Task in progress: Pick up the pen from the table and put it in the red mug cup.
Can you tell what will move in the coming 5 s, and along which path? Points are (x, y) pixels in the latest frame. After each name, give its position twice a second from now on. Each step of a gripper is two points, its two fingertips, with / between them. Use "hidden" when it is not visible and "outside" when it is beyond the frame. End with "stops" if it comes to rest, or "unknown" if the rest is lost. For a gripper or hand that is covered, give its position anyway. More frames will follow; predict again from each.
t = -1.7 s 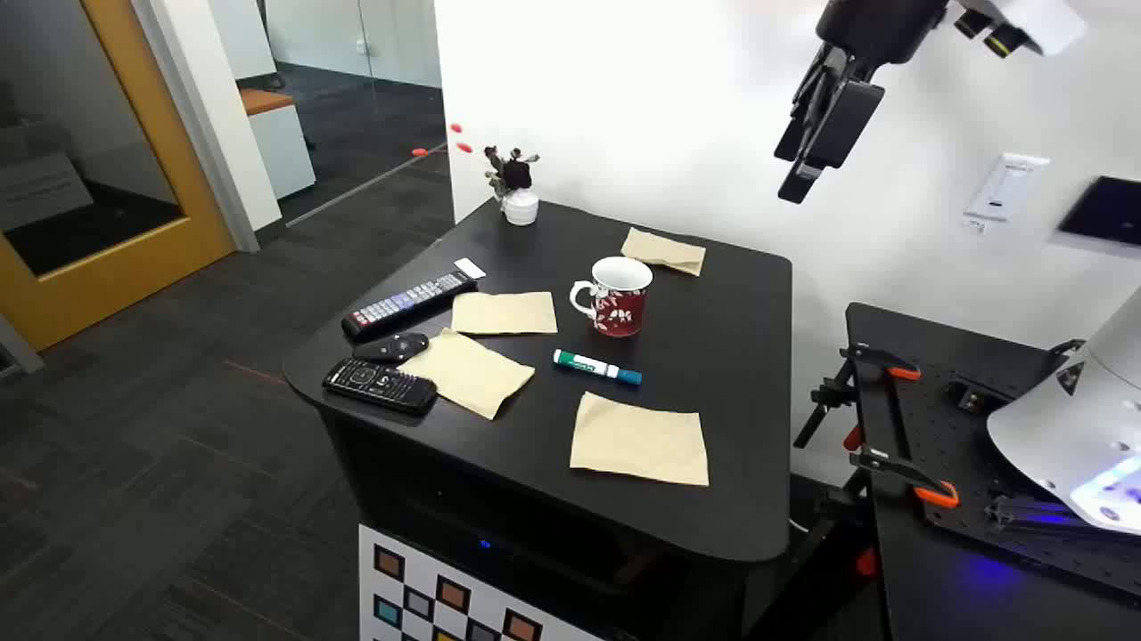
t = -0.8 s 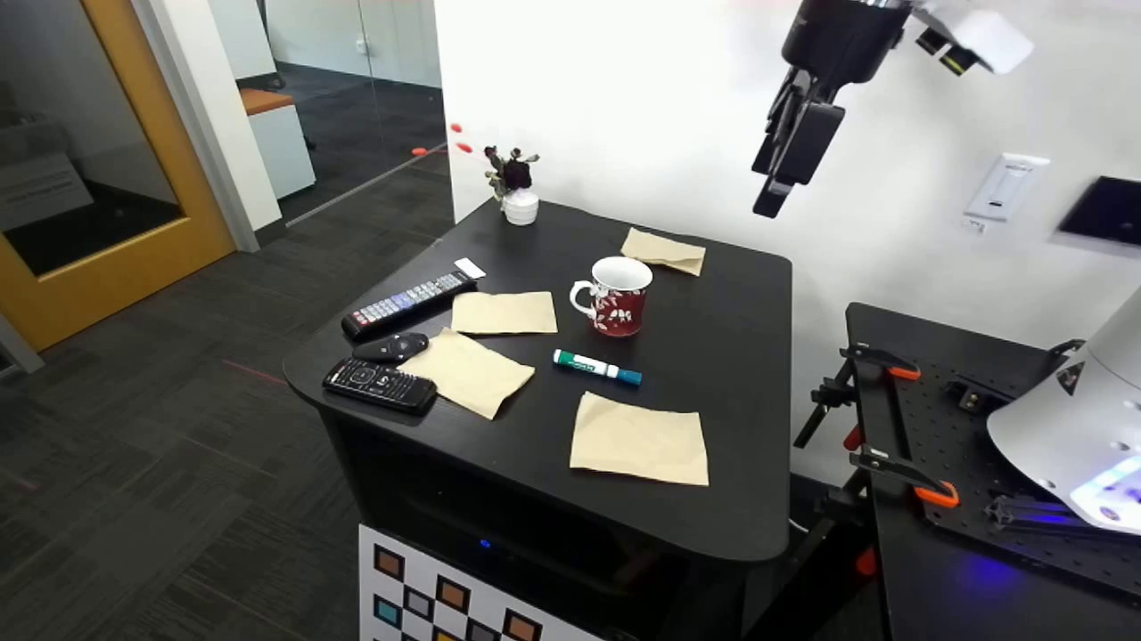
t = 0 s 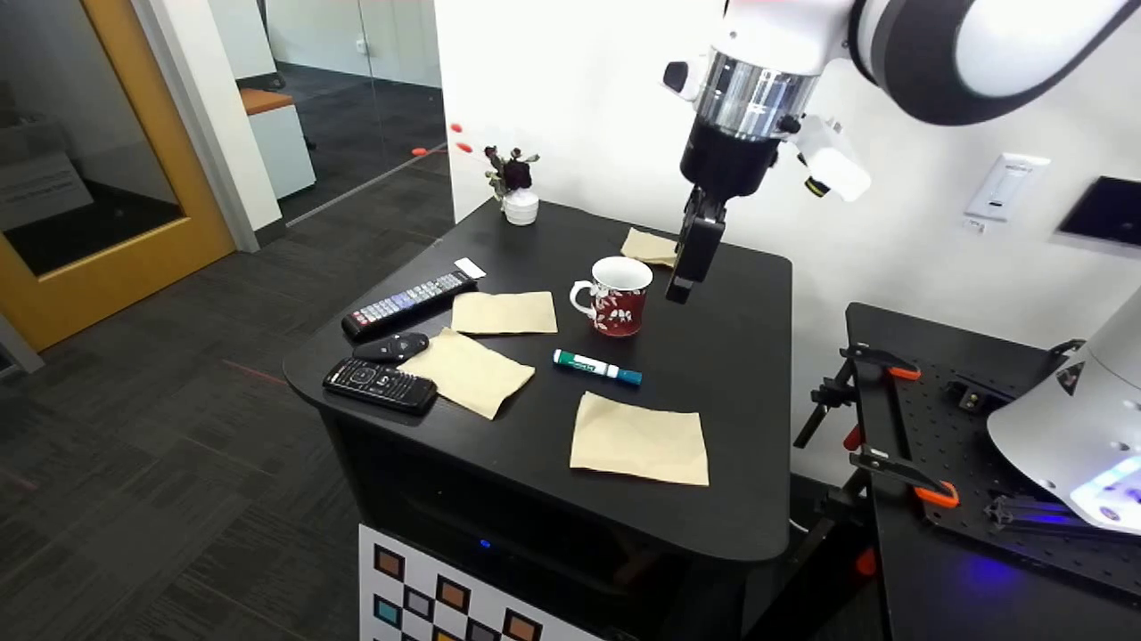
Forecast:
green and white marker pen: (597, 369) (597, 369) (597, 369) (597, 369) (597, 369) (597, 369) (596, 371) (593, 370) (587, 348) (588, 319) (596, 302)
gripper: (680, 254)/(674, 296) (654, 293)/(638, 337) (627, 309)/(607, 350) (613, 321)/(593, 360) (606, 329)/(587, 366) (600, 338)/(581, 376) (592, 356)/(581, 377) (587, 364)/(582, 372) (574, 340)/(568, 348) (579, 298)/(572, 306) (590, 283)/(584, 291)

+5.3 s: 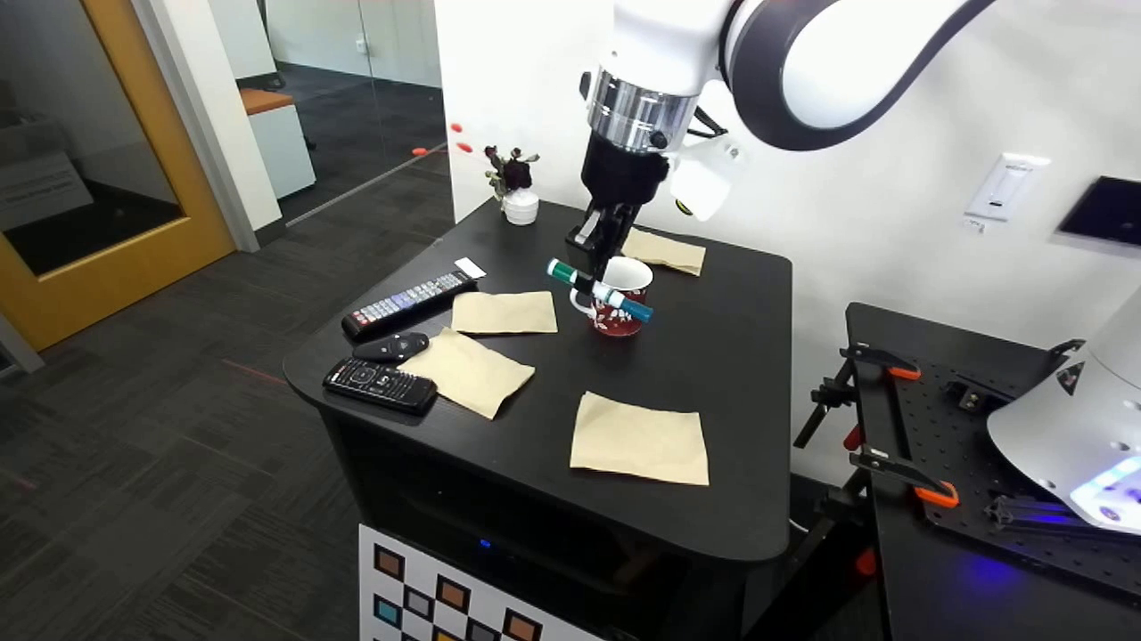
green and white marker pen: (601, 290) (590, 253) (583, 230) hidden hidden hidden hidden hidden hidden hidden hidden
gripper: (589, 280)/(582, 288) (586, 240)/(575, 245) (581, 207)/(567, 209) (604, 207)/(590, 208) (616, 212)/(602, 213) (645, 181)/(630, 182) (642, 174)/(628, 175) (632, 193)/(619, 194) (628, 209)/(615, 211) (625, 224)/(612, 226) (624, 242)/(608, 244)

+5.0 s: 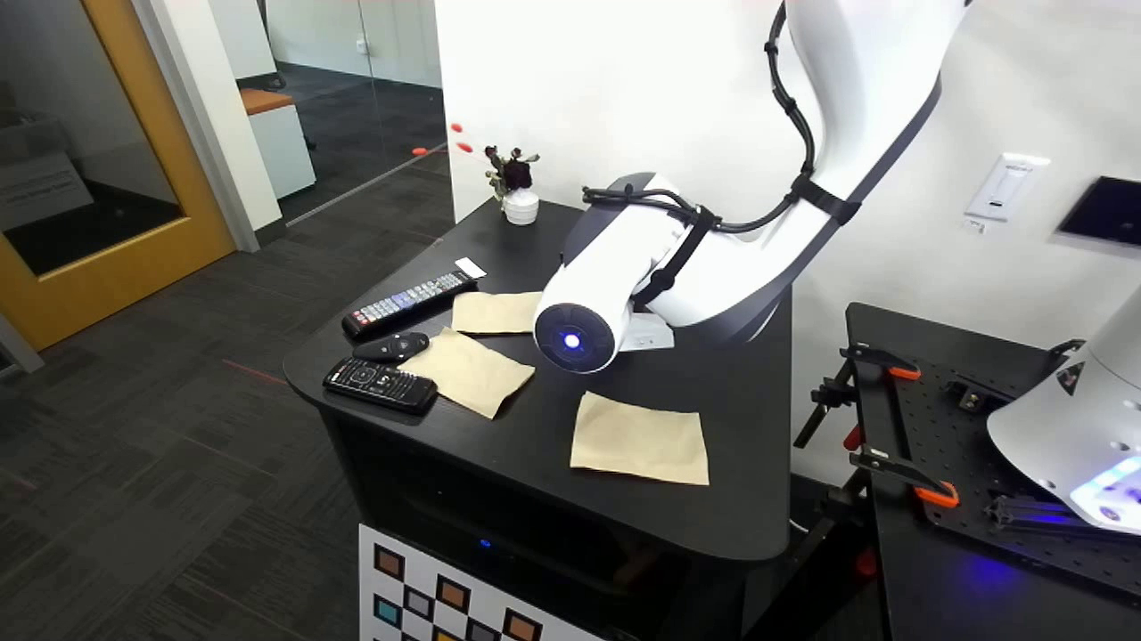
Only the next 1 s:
gripper: (624, 242)/(608, 244) (641, 239)/(593, 244) (656, 216)/(597, 215)

